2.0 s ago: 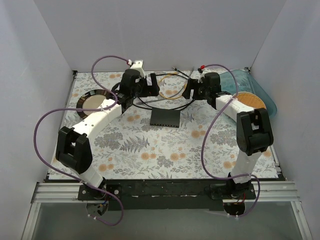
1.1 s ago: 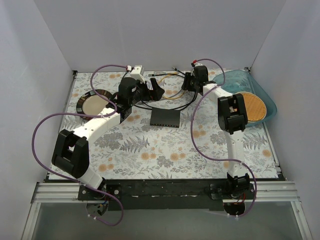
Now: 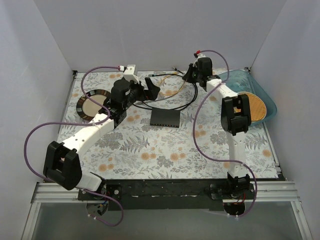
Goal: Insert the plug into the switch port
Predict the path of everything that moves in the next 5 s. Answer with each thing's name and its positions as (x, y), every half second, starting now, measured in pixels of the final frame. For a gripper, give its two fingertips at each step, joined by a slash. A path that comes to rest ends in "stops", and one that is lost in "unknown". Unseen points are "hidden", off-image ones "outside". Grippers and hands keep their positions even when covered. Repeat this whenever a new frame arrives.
yellow cable: (171, 85) (195, 79) (201, 111) (177, 136) (165, 142) (164, 142) (164, 142) stops
robot's left gripper: (143, 87)/(159, 87) (136, 88)/(152, 87) (140, 97)/(156, 94) (148, 111)/(161, 107) (158, 118)/(165, 115) (167, 121)/(171, 120) (170, 121)/(171, 121) (166, 118)/(167, 118) stops
robot's right gripper: (184, 78)/(184, 78) (218, 45)/(218, 45) (223, 88)/(223, 88) (176, 126)/(176, 126) (168, 128)/(168, 128) (168, 126)/(168, 126) (169, 126)/(169, 126) (170, 120)/(178, 113) (171, 118)/(174, 112) (169, 122)/(171, 117) (167, 122)/(167, 119)

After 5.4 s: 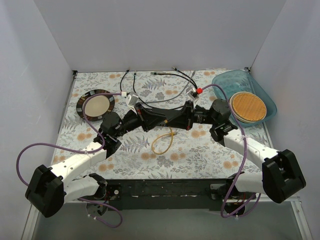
black network switch: (165, 118) (165, 118) (165, 118) (165, 118) (165, 118) (165, 118) (165, 118) (162, 123) (158, 131) (155, 139) (154, 139)
yellow cable: (163, 140) (168, 137) (173, 135) (187, 131) (196, 128) (197, 128) (196, 129) (190, 129) (184, 131) (179, 132) (180, 132)
robot's left gripper: (165, 115)/(166, 116) (156, 108)/(166, 115) (155, 109)/(166, 114) (154, 109)/(166, 113) (146, 102)/(161, 99) (145, 106)/(159, 102) (150, 111)/(163, 108) (148, 116)/(161, 112) (139, 131)/(152, 126) (137, 139)/(151, 135) (134, 132)/(148, 127)
robot's right gripper: (166, 123)/(166, 123) (168, 122)/(168, 122) (172, 125)/(172, 125) (182, 120)/(182, 120) (191, 115)/(191, 115) (183, 116)/(183, 116) (184, 121)/(184, 121) (179, 118)/(179, 118) (169, 126)/(169, 126) (167, 127)/(167, 127) (179, 121)/(179, 121)

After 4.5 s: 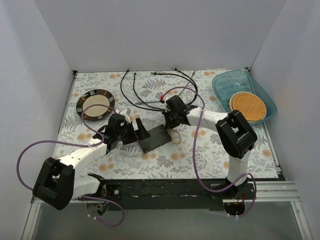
yellow cable: (179, 132) (180, 132) (175, 152) (171, 150) (178, 143) (221, 110) (210, 128) (191, 149) (182, 146) (181, 146) (176, 144)
robot's left gripper: (137, 139)/(150, 135) (134, 131)/(148, 127) (137, 127)/(152, 122) (137, 126)/(151, 122) (135, 126)/(150, 122) (133, 125)/(148, 121) (133, 125)/(148, 121) (134, 126)/(149, 122) (135, 129)/(150, 126) (136, 130)/(150, 126) (138, 135)/(151, 130)
robot's right gripper: (167, 127)/(167, 127) (179, 122)/(179, 122) (175, 145)/(175, 145) (168, 143)/(168, 143) (184, 131)/(184, 131) (233, 86)/(233, 86) (189, 136)/(189, 136) (172, 148)/(172, 148) (162, 145)/(162, 145) (163, 143)/(163, 143) (160, 148)/(160, 148)

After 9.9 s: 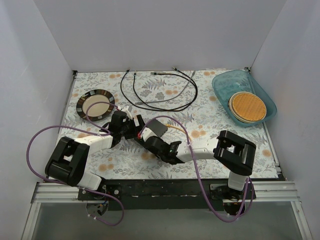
robot's left gripper: (139, 134)/(151, 131) (138, 134)/(150, 131) (137, 133)/(150, 129) (132, 134)/(147, 128) (131, 115)/(145, 109) (128, 100)/(142, 93) (124, 92)/(137, 84) (127, 96)/(138, 87) stops
robot's right gripper: (157, 146)/(157, 146) (157, 144)/(157, 144) (156, 145)/(156, 144) (150, 149)/(160, 138) (167, 121)/(181, 113) (162, 105)/(174, 100) (149, 95)/(157, 90) (143, 100)/(150, 95) (143, 109)/(149, 105) (146, 106)/(148, 104) (149, 107)/(149, 107)

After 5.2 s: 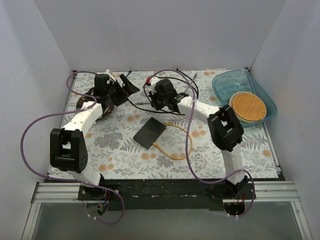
black cable: (170, 94) (172, 100) (172, 106) (172, 108) (174, 111) (176, 113) (179, 114) (190, 118) (188, 114) (182, 112) (182, 113)
grey cable: (171, 95) (172, 101) (173, 104) stops
robot's left gripper: (128, 99)/(139, 89) (139, 107)/(147, 96) (141, 106)/(148, 96) (147, 104)/(152, 98) (151, 101)/(152, 100) (150, 100)/(151, 99) (148, 98)/(148, 98) (141, 92)/(142, 91) (147, 101)/(151, 95) (157, 106)/(162, 100) (159, 105)/(159, 105)
robot's right gripper: (152, 105)/(152, 105) (148, 109)/(148, 109) (152, 117)/(152, 117) (149, 119)/(149, 119) (157, 130)/(157, 130) (164, 131)/(164, 131) (171, 129)/(171, 129) (177, 132)/(177, 132) (173, 126)/(173, 126) (164, 127)/(164, 127) (167, 132)/(167, 132)

